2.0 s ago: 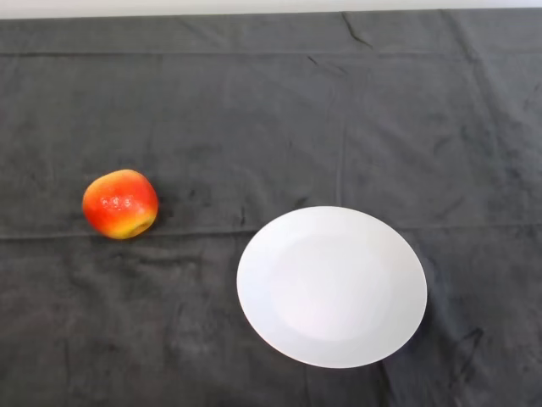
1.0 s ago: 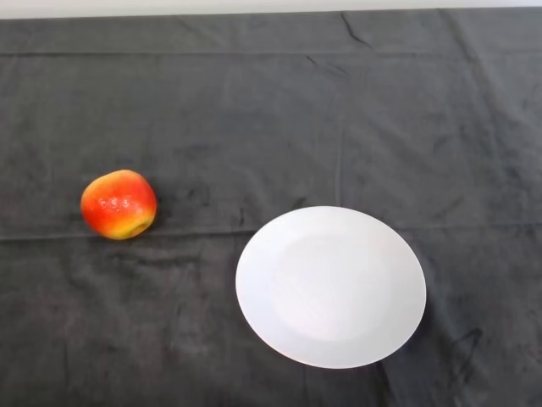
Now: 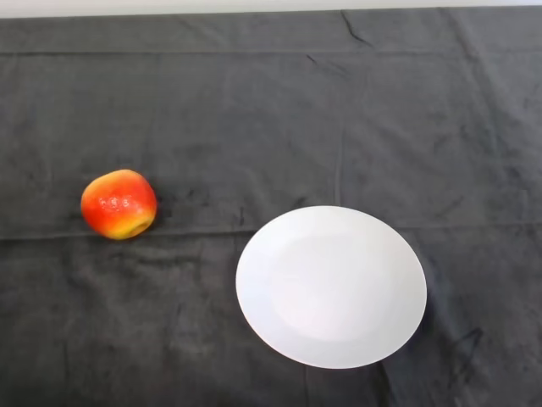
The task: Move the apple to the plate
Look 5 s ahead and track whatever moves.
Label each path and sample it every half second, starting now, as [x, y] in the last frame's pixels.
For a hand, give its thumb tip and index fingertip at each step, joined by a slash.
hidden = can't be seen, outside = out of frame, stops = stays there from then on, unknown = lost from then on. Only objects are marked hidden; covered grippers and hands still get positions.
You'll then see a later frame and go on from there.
red and yellow apple: [119, 204] [119, 204] [119, 204] [119, 204] [119, 204] [130, 206] [132, 209] [134, 209] [147, 180] [207, 170] [271, 192]
black robot hand: outside [34, 239]/[0, 119] [98, 237]/[0, 110] [158, 247]/[34, 104] [173, 258]/[77, 109] [171, 248]/[147, 155] [169, 242]/[152, 162] [170, 240]/[155, 161] [178, 217]/[167, 130] [239, 215]/[233, 122] [296, 230]/[305, 147]

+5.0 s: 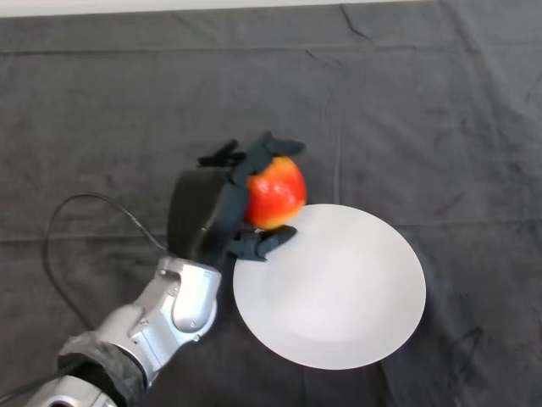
red and yellow apple: [271, 192] [306, 235] [325, 237] [337, 226] [366, 247] [340, 254] [351, 259] [348, 256] [350, 259] stops
black robot hand: [296, 230]/[305, 147] [326, 275]/[347, 195] [341, 279]/[370, 200] [341, 275]/[357, 138] [338, 272]/[351, 132] [306, 259]/[311, 119] [273, 247]/[264, 100] [206, 238]/[175, 74] [146, 220]/[91, 47] [36, 234]/[0, 64] outside

